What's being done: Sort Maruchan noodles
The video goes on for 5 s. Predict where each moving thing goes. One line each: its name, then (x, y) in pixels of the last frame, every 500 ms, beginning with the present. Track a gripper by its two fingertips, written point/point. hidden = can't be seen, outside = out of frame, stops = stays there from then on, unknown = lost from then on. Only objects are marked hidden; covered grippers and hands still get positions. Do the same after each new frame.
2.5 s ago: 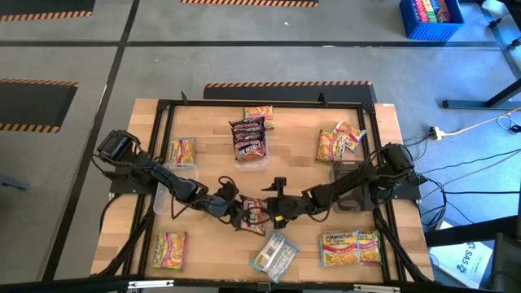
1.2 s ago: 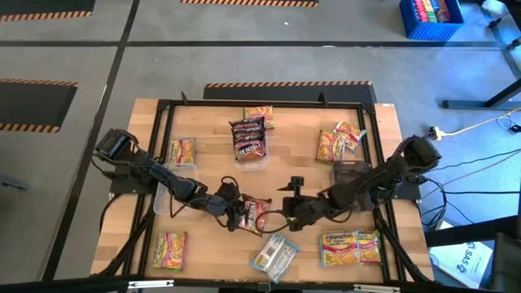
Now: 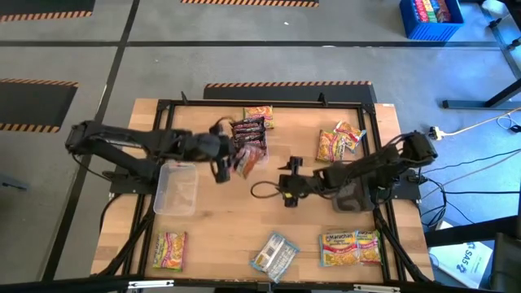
red and black noodle packet: (247, 161) (252, 145) (253, 147) (251, 155) stops
light blue noodle packet: (275, 256) (275, 256) (275, 256) (275, 256) (275, 256) (275, 256) (275, 256) (275, 256) (275, 255) (276, 246) (277, 227)
robot's left gripper: (240, 149)/(242, 157) (247, 132)/(246, 140) (249, 143)/(247, 150) (250, 150)/(248, 157) (252, 150)/(250, 159) (236, 157)/(235, 167) (230, 194)/(230, 205) (244, 217)/(242, 227) (247, 220)/(246, 230) (249, 216)/(248, 226) (249, 216)/(248, 226)
robot's right gripper: (276, 187)/(278, 169) (276, 180)/(278, 163) (276, 180)/(278, 163) (275, 180)/(277, 163) (275, 180)/(277, 163) (275, 180)/(277, 163) (278, 205)/(278, 188) (287, 242)/(284, 224) (282, 252)/(278, 233) (276, 228)/(276, 209) (280, 237)/(278, 218)

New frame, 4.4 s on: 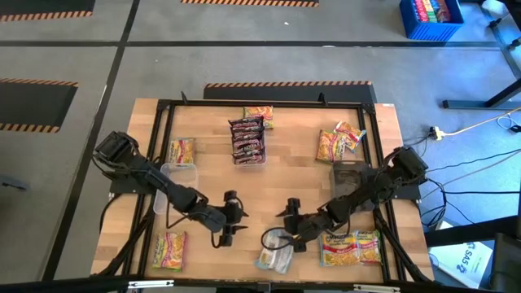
light blue noodle packet: (276, 251) (277, 230) (277, 221) (269, 205) (270, 204) (269, 203) (265, 203) (260, 200) (259, 202) stops
robot's left gripper: (249, 217)/(248, 227) (249, 216)/(248, 226) (251, 217)/(250, 227) (252, 217)/(251, 228) (253, 208)/(253, 218) (248, 190)/(250, 199) (246, 190)/(248, 198) (245, 195)/(247, 203) (244, 195)/(245, 203) (246, 195)/(247, 204) (243, 191)/(246, 199)
robot's right gripper: (278, 235)/(276, 217) (276, 222)/(277, 203) (279, 231)/(280, 213) (268, 210)/(274, 193) (292, 205)/(296, 188) (283, 207)/(284, 190) (275, 207)/(277, 190) (264, 199)/(268, 182) (275, 206)/(276, 188) (269, 211)/(267, 195) (270, 209)/(265, 194)

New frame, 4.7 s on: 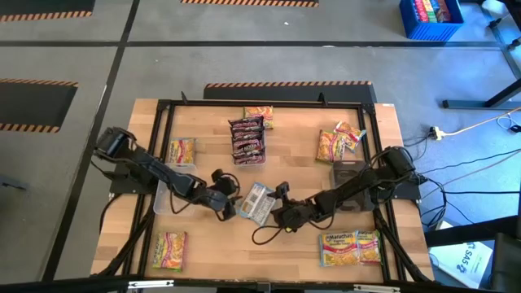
light blue noodle packet: (258, 203) (258, 205) (259, 206) (260, 209) (261, 209) (263, 208) (275, 204) (302, 196) (328, 184) (345, 173) (348, 168)
robot's left gripper: (239, 188)/(242, 197) (246, 193)/(249, 201) (248, 196)/(250, 205) (252, 205)/(252, 213) stops
robot's right gripper: (270, 210)/(267, 195) (270, 206)/(265, 192) (265, 207)/(263, 193) (265, 213)/(262, 200) (265, 208)/(264, 203) (264, 206)/(264, 206) (279, 202)/(279, 202) (309, 190)/(309, 190) (342, 176)/(342, 176) (360, 171)/(360, 171) (362, 170)/(362, 170)

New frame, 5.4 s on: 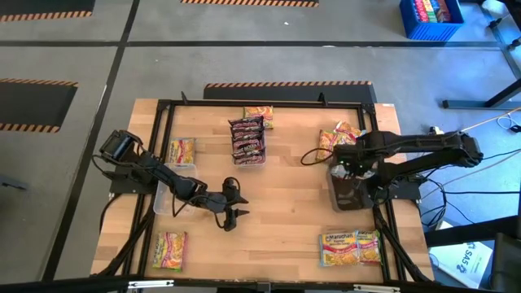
light blue noodle packet: (348, 170) (347, 171) (348, 171) (350, 169) (349, 167) (348, 166) (348, 174) (347, 186) stops
robot's right gripper: (353, 170)/(354, 170) (346, 170)/(346, 170) (350, 172)/(350, 172) (348, 168)/(350, 165) (347, 163)/(351, 156) (344, 159)/(350, 150) (332, 163)/(338, 152) (335, 161)/(341, 150) (345, 186)/(351, 175) (344, 195)/(349, 184) (342, 199)/(348, 189)

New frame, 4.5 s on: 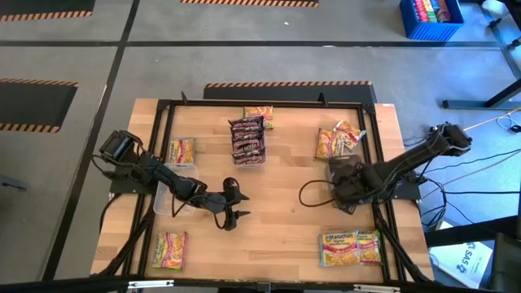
light blue noodle packet: (347, 186) (346, 185) (345, 184) (345, 182) (344, 181) (344, 181) (342, 181) (337, 181) (326, 182) (315, 183) (301, 191)
robot's right gripper: (344, 195)/(349, 184) (342, 199)/(348, 189) (344, 188)/(345, 187) (346, 181)/(346, 181) (340, 173)/(340, 173) (341, 186)/(342, 184) (336, 193)/(345, 180) (341, 187)/(344, 184) (345, 180)/(345, 180) (331, 183)/(331, 183) (301, 204)/(301, 203)

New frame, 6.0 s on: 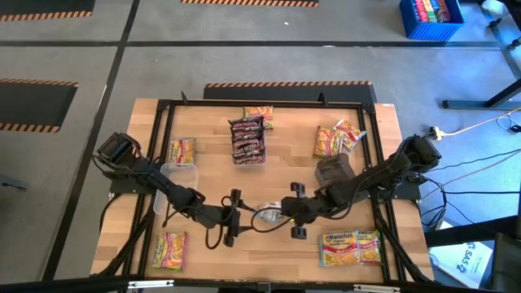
light blue noodle packet: (273, 212) (269, 213) (266, 214) (263, 214) (262, 216) (261, 218) (263, 213) (267, 206) stops
robot's left gripper: (257, 212)/(255, 227) (258, 211)/(257, 226) (259, 202)/(258, 221) (257, 201)/(257, 222) (258, 205)/(257, 225) (259, 210)/(258, 223) (259, 211)/(258, 222) (260, 202)/(261, 211) stops
robot's right gripper: (281, 213)/(281, 213) (280, 213)/(280, 213) (279, 213)/(279, 213) (273, 217)/(273, 217) (269, 218)/(269, 217) (268, 218)/(268, 217) (278, 218)/(277, 206) (282, 217)/(282, 205) (269, 217)/(270, 195) (267, 214)/(268, 196) (267, 210)/(267, 203)

